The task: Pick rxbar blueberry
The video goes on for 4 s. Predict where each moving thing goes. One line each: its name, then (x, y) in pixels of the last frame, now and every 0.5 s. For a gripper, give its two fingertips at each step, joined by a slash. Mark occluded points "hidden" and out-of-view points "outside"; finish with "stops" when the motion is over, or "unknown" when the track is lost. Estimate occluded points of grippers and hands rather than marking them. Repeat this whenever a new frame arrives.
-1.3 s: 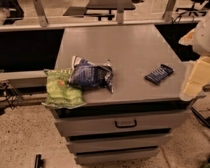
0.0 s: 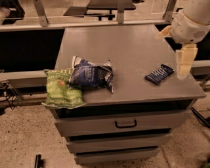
dark blue rxbar blueberry: (159, 74) (159, 74) (159, 74) (159, 75) (159, 75) (159, 76) (158, 77) (155, 76) (151, 68)
robot gripper: (156, 36)/(181, 78) (155, 43)/(179, 77) (154, 49)/(177, 77) (155, 58)/(174, 77) (158, 67)/(173, 81) (159, 69)/(173, 82) (158, 69)/(171, 81) (157, 68)/(167, 79) (153, 60)/(162, 72)

